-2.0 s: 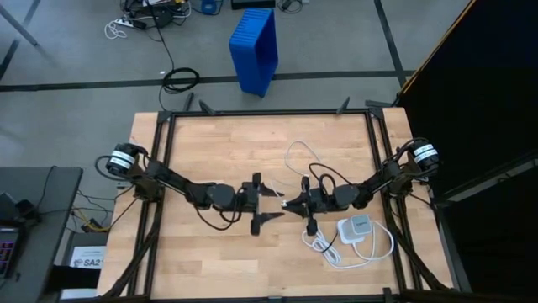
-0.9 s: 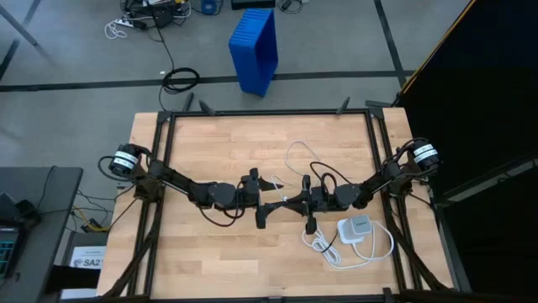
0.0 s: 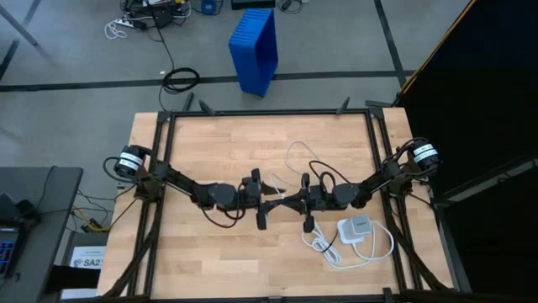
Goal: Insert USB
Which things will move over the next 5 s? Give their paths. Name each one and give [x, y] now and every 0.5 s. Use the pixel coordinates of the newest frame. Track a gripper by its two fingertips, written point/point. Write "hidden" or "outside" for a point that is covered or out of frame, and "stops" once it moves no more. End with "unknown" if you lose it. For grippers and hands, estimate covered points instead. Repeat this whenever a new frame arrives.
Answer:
white USB cable: [295, 168] [294, 169] [291, 171] [291, 171] [291, 171] [291, 171] [291, 171] [290, 172] [290, 175] stops
small white USB charger: hidden hidden hidden hidden [318, 194] [318, 194] [313, 192] [302, 200] [297, 204] [295, 204] [291, 208]
robot's left gripper: [286, 190]/[287, 197] [286, 197]/[286, 197] [279, 196]/[279, 196] [279, 196]/[279, 196] [278, 197]/[278, 197] [278, 197]/[278, 197] [278, 196]/[278, 197] [279, 195]/[279, 196] [284, 201]/[284, 201] [287, 205]/[287, 206] [288, 207]/[288, 207]
robot's right gripper: [280, 203]/[280, 203] [280, 203]/[280, 203] [291, 202]/[291, 196] [314, 188]/[316, 181] [315, 196]/[317, 184] [317, 200]/[318, 186] [318, 197]/[319, 192] [290, 205]/[290, 198] [293, 208]/[293, 201] [293, 207]/[293, 200] [285, 215]/[285, 208]

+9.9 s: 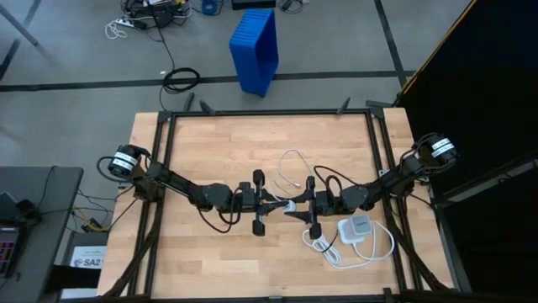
white USB cable: [290, 178] [290, 178] [291, 173] [299, 166] [306, 159] [310, 155] stops
small white USB charger: [290, 206] [289, 205] [283, 194] hidden hidden [293, 166] stops
robot's left gripper: [290, 203]/[290, 203] [286, 198]/[287, 204] [264, 190]/[266, 205] [259, 189]/[260, 204] stops
robot's right gripper: [284, 209]/[283, 201] [284, 211]/[284, 203] [279, 198]/[280, 191] [286, 143]/[289, 137] [290, 168]/[291, 162] [292, 173]/[293, 166] [290, 171]/[295, 153] [331, 200]/[334, 180] [352, 231]/[350, 209] [358, 235]/[359, 214] [362, 235]/[362, 214]

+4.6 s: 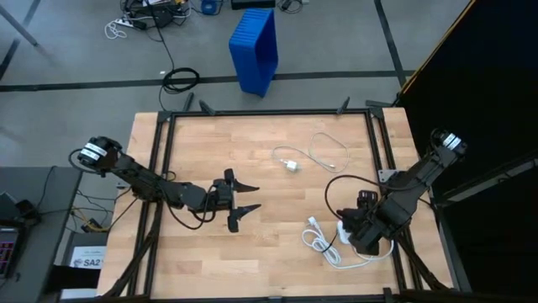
white power strip with cord: [352, 236] [345, 229] [339, 221] [325, 217] [305, 216] [302, 217] [305, 215] [309, 212] stops
robot's right gripper: [359, 236]/[359, 214] [359, 237]/[358, 216] [358, 229]/[356, 213] [321, 210]/[321, 194] [291, 201]/[290, 187] [282, 200]/[281, 182] [284, 197]/[283, 181] [292, 190]/[292, 172] [289, 189]/[289, 177] [299, 157]/[302, 145] [296, 164]/[298, 152]

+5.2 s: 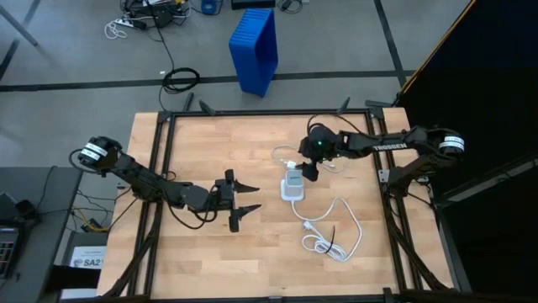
white USB cable: [314, 153] [314, 153] [314, 153] [314, 153] [312, 151] [311, 150] [305, 141] [297, 146] [285, 153] [280, 158] [277, 162]
small white USB charger: [293, 166] [293, 165] [293, 165] [293, 164] [293, 158] [293, 152] [295, 141] [280, 155] [261, 177] [259, 189] [258, 197]
robot's right gripper: [295, 167]/[298, 154] [289, 169]/[291, 157] [292, 169]/[295, 156] [295, 167]/[298, 157] [294, 172]/[297, 163] [292, 165]/[294, 160] [292, 147]/[294, 141] [279, 160]/[279, 155] [262, 183]/[262, 177] [260, 197]/[259, 191] [260, 202]/[259, 197]

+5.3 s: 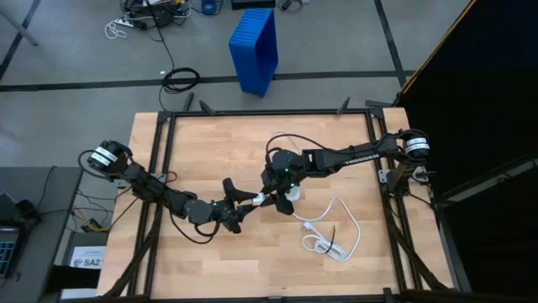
small white USB charger: [259, 199] [256, 194] [256, 192] [256, 196] [257, 194] [258, 184] [259, 188] [259, 193] stops
robot's left gripper: [258, 197]/[259, 205] [260, 205]/[260, 208] [260, 205]/[260, 206] [257, 192]/[261, 205] [252, 190]/[256, 206] [244, 196]/[247, 211] [250, 189]/[253, 203] [254, 185]/[258, 199] [256, 189]/[258, 201] stops
robot's right gripper: [260, 203]/[259, 197] [259, 201]/[258, 196] [258, 197]/[257, 191] [258, 201]/[257, 194] [260, 199]/[259, 192] [261, 185]/[261, 178] [262, 198]/[261, 191] stops

